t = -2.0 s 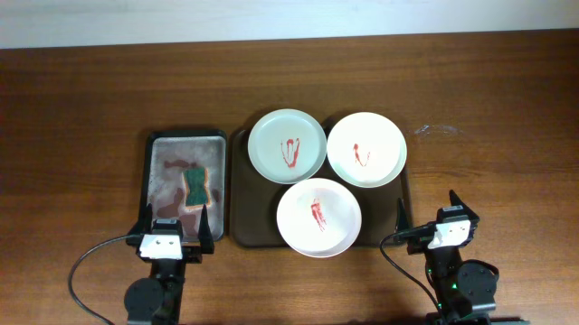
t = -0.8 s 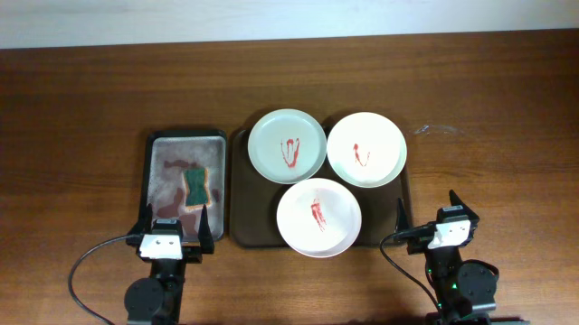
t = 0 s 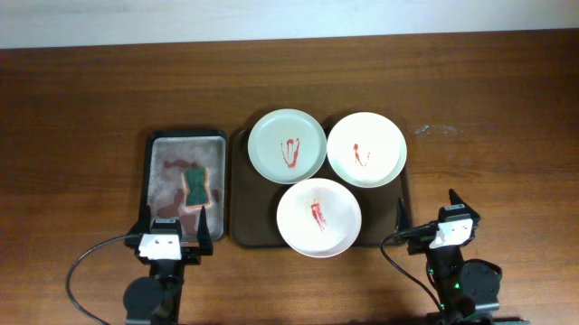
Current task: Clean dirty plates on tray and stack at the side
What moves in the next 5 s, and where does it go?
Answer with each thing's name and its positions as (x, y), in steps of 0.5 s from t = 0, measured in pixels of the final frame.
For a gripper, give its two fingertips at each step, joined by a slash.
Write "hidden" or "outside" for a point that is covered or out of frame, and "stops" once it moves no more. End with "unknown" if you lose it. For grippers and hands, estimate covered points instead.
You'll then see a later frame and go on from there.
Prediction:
green and orange sponge: (195, 186) (195, 186) (197, 188) (198, 189) (201, 190) (206, 191) (212, 196) (212, 181) (211, 160) (262, 185) (316, 216)
robot's left gripper: (151, 208)/(201, 208) (152, 199)/(202, 199) (169, 173)/(216, 175) (189, 187)/(207, 186) (198, 190)/(198, 190) (212, 186)/(212, 186) (218, 196)/(218, 196) (208, 171)/(208, 171) (193, 160)/(193, 160) (310, 191)/(310, 191) (300, 203)/(300, 203)
robot's right gripper: (400, 199)/(448, 191) (381, 196)/(423, 184) (368, 191)/(407, 182) (368, 191)/(406, 182) (368, 194)/(406, 185) (363, 208)/(379, 207) (355, 214)/(365, 213) (350, 216)/(353, 216) stops

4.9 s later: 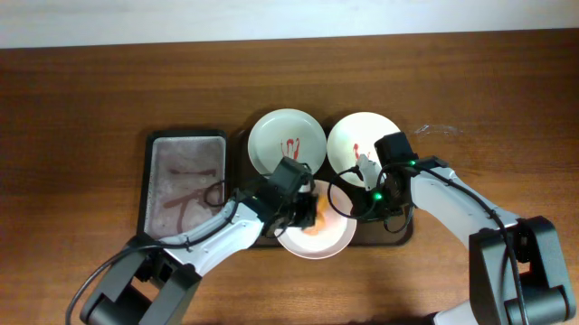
green and orange sponge: (313, 215) (329, 223) hidden (203, 198) (203, 199) (204, 197) stops
pale pink plate: (315, 219) (316, 221) (315, 222) (316, 226) (322, 207) hidden hidden (403, 135) (432, 152) (454, 165) (454, 165)
robot's left gripper: (312, 212)/(312, 212) (330, 221)/(330, 221) (287, 196)/(287, 196) (199, 187)/(199, 187) (197, 197)/(211, 196) (203, 196)/(203, 196) stops
robot's right gripper: (352, 216)/(353, 216) (352, 216)/(353, 215) (349, 218)/(359, 217) (354, 218)/(354, 218) (360, 183)/(360, 182) (342, 157)/(342, 157) (360, 142)/(360, 142) (500, 151)/(500, 151) (472, 156)/(486, 167) (327, 148)/(340, 148) (319, 166)/(323, 167)

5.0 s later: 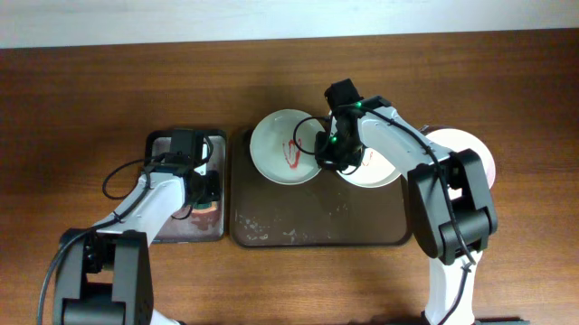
green and orange sponge: (205, 195) (205, 195) (205, 195) (205, 187) (211, 159) (215, 151) (206, 158) (209, 187) (287, 189) (293, 191) (281, 183)
pale grey-green plate: (289, 147) (289, 195) (289, 204) (284, 194) stops
robot's left gripper: (204, 192)/(205, 192) (204, 192)/(205, 192) (204, 192)/(204, 192) (205, 190)/(205, 190) (205, 157)/(205, 157) (214, 148)/(214, 148) (189, 160)/(189, 160) (219, 171)/(219, 171) (295, 182)/(295, 182) (292, 193)/(292, 193) (270, 181)/(270, 181)
robot's right gripper: (319, 166)/(323, 167) (318, 198)/(332, 196) (306, 174)/(315, 167) (319, 186)/(320, 186) stops

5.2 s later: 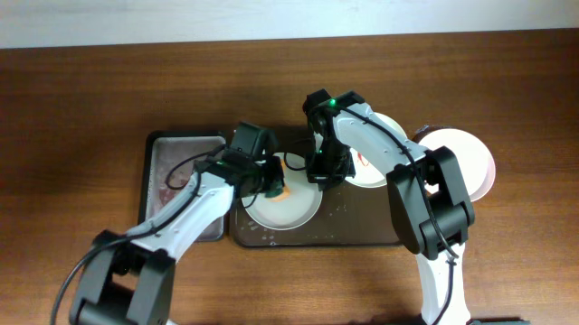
green and orange sponge: (277, 181) (278, 190) (258, 192) (229, 191) (200, 190) (194, 196) (196, 194) (195, 193) (194, 198) stops
pale grey-green plate: (282, 191) (282, 192) (287, 194) (294, 195) (300, 197) stops
robot's left gripper: (277, 178)/(277, 178) (287, 193)/(287, 193) (240, 179)/(240, 179) (192, 183)/(192, 183) (193, 186)/(193, 186) (195, 195)/(202, 195) (193, 194)/(205, 195) (192, 197)/(196, 197) (184, 177)/(206, 177) (179, 193)/(206, 193) (180, 204)/(203, 204)
robot's right gripper: (321, 190)/(321, 190) (321, 190)/(321, 190) (330, 181)/(330, 181) (338, 155)/(338, 155) (331, 164)/(353, 162) (333, 201)/(349, 201) (335, 200)/(342, 200) (335, 199)/(342, 199) (335, 199)/(342, 199) (331, 196)/(342, 196) (331, 196)/(342, 196)

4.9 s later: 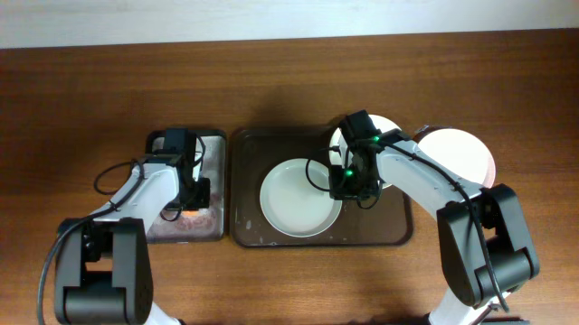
pale grey-green plate: (300, 198) (297, 199) (304, 174) (311, 149) (352, 150) (402, 156) (451, 162) stops
cream white plate: (369, 153) (369, 153) (369, 153) (369, 153) (369, 153) (369, 153) (369, 153) (365, 157) (360, 161) (351, 169) (334, 183)
robot's left gripper: (190, 204)/(195, 204) (183, 198)/(214, 197) stops
robot's right gripper: (331, 196)/(342, 196) (334, 199)/(334, 199) (367, 160)/(367, 160) (353, 148)/(353, 148) (359, 141)/(359, 141) (477, 158)/(477, 158) (483, 168)/(496, 179) (403, 128)/(424, 130) (400, 148)/(402, 148) (381, 172)/(387, 172) (361, 174)/(371, 175)

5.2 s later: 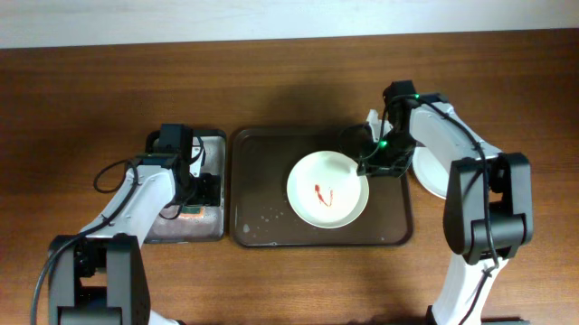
green and orange sponge: (191, 200) (191, 200) (191, 200) (192, 187) (193, 150) (181, 135) (180, 134) (187, 146) (209, 155) (234, 162) (289, 180)
cream white plate: (327, 189) (319, 171) (319, 171) (319, 171) (319, 171) (319, 171) (319, 171) (318, 172) (310, 178) (300, 186) (300, 187)
robot's left gripper: (181, 199)/(217, 198) (181, 199)/(217, 198) (188, 187)/(211, 186) (196, 196)/(196, 196) (188, 150)/(188, 150) (179, 135)/(179, 135) (179, 139)/(179, 139) (181, 142)/(181, 142) (196, 190)/(196, 190) (235, 160)/(235, 160) (302, 177)/(302, 177)
robot's right gripper: (358, 174)/(369, 175) (355, 178)/(355, 178) (355, 179)/(356, 179) (355, 179)/(356, 179) (356, 179)/(356, 179) (356, 180)/(356, 180) (356, 180)/(356, 180) (355, 180)/(356, 180) (344, 185)/(344, 185) (337, 188)/(337, 188) (336, 189)/(337, 189)

